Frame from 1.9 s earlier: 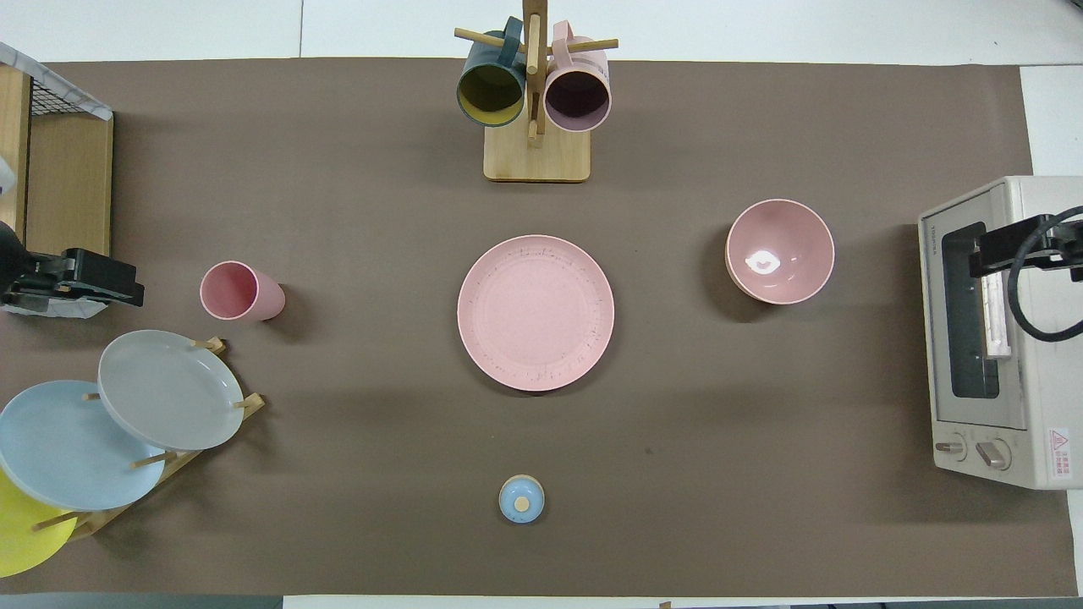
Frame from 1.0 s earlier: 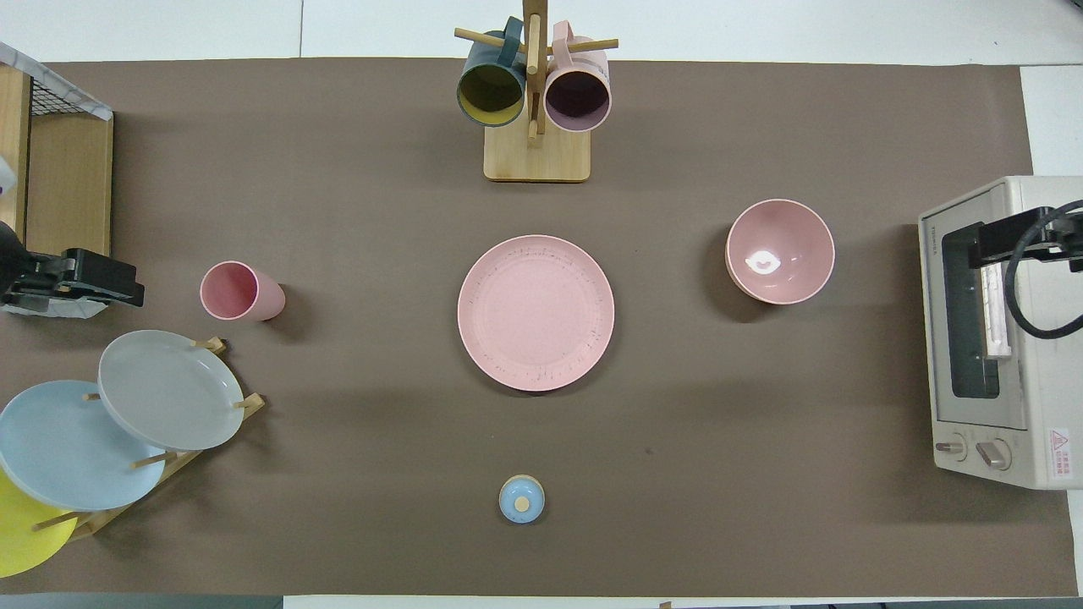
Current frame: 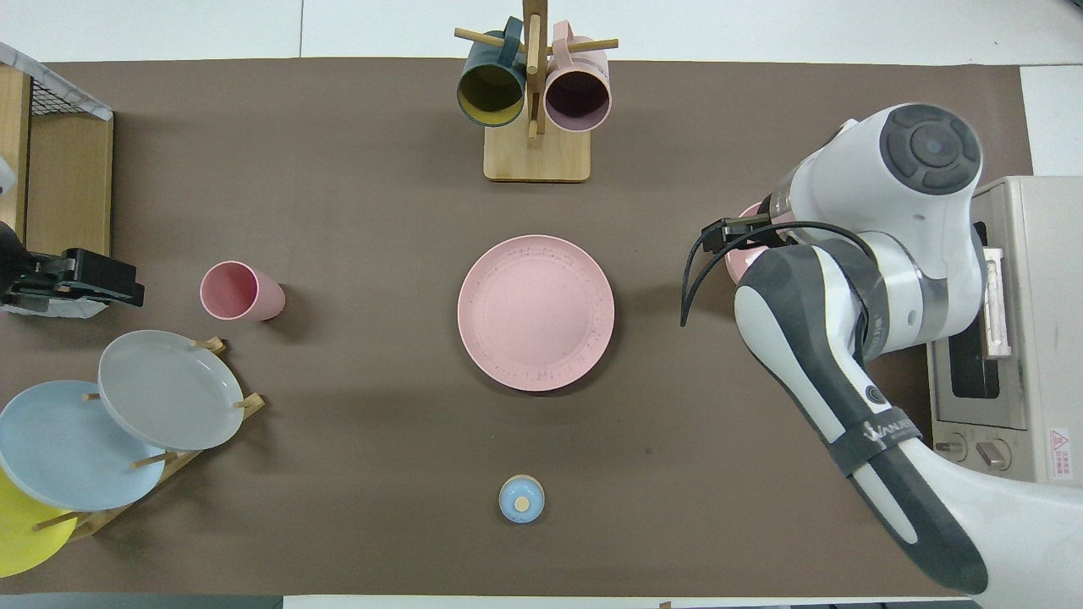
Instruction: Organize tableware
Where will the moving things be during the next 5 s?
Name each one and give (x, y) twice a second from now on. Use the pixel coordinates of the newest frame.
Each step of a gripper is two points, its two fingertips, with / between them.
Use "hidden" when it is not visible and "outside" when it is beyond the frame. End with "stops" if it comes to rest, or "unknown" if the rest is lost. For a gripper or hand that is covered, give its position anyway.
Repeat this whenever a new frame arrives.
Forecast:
pink bowl: (780, 252) (780, 252) hidden hidden hidden (572, 295) (547, 301) (542, 309) (539, 313) hidden (538, 313)
pink cup: (242, 291) (242, 291) (242, 291) (242, 291) (242, 291) (242, 291) (242, 291) (242, 291) (242, 294) (234, 288) (269, 273)
robot's left gripper: (131, 294)/(40, 299) (132, 294)/(42, 299) (134, 295)/(44, 299) (135, 294)/(45, 299) (135, 285)/(45, 290) (216, 259)/(142, 268) (279, 264)/(214, 278) (291, 280)/(228, 295) (275, 292)/(256, 295) (260, 289)/(256, 289) (260, 261)/(256, 262)
robot's right gripper: (785, 237)/(718, 243) (752, 260)/(699, 267) (737, 268)/(709, 272) (727, 268)/(724, 269) (625, 265)/(622, 266) (517, 299)/(514, 299) (491, 309)/(488, 310) (494, 319)/(491, 319) (499, 318)/(487, 319) (511, 299)/(473, 301) (673, 237)/(600, 236)

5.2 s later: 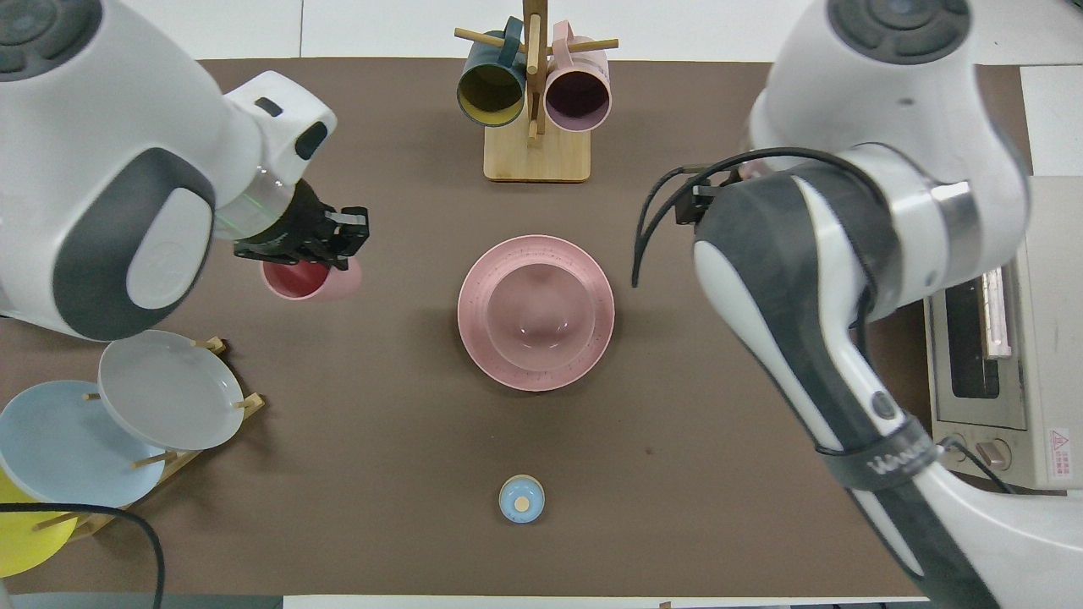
pink cup: (310, 267) (403, 285) (496, 302) (535, 311) stops
robot's left gripper: (338, 259)/(334, 259) (510, 282)/(506, 283) (571, 309)/(567, 310) (562, 302)/(558, 303) (557, 307)/(554, 308) (560, 307)/(557, 308) (574, 295)/(527, 313) (482, 265)/(406, 290) (218, 255)/(133, 271) (189, 275)/(102, 287) (136, 308)/(38, 319)
robot's right gripper: (780, 222)/(699, 224) (932, 258)/(839, 262) (967, 283)/(875, 287) (996, 293)/(904, 294) (996, 294)/(904, 294) (1004, 293)/(911, 292) (1014, 288)/(920, 287) (1034, 289)/(939, 284) (1055, 285)/(960, 282) (1065, 282)/(969, 280) (1069, 284)/(972, 281)

